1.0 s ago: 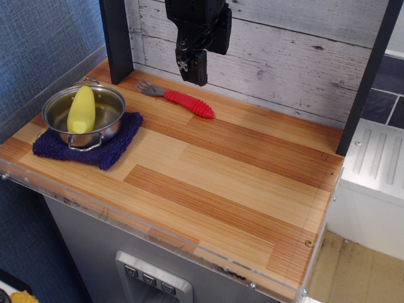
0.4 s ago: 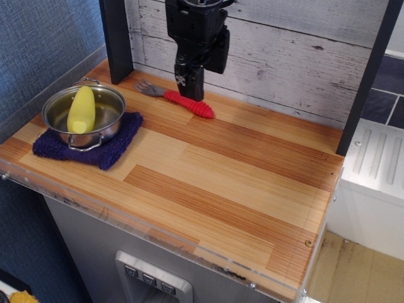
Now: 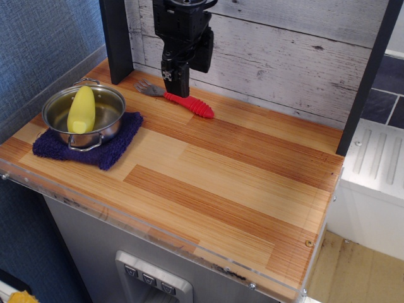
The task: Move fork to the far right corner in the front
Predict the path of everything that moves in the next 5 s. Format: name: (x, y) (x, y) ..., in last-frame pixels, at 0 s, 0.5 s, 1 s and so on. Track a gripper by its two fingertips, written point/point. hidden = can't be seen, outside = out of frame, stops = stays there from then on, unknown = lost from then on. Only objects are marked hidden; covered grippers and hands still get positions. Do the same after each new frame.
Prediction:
fork with red handle: (176, 98) (176, 98) (176, 98) (175, 100) (171, 104) (182, 84) (199, 76) (228, 118) (237, 145) (237, 176) (242, 215)
black robot gripper: (179, 96)/(200, 71) (173, 103)/(194, 81) (175, 115)/(194, 96) (175, 116)/(193, 99) (177, 115)/(189, 103) (184, 95)/(198, 82) (200, 91)/(218, 76) (223, 136)/(249, 126) (222, 165)/(252, 165) (219, 190)/(248, 196) (225, 227)/(252, 236)

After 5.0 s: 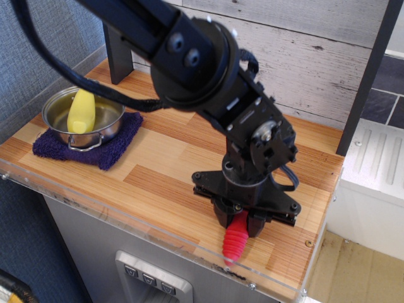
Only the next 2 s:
black robot gripper: (225, 227)/(252, 236) (222, 228)/(253, 236) (205, 221)/(258, 228) (205, 191)/(263, 196) (205, 161)/(267, 164)

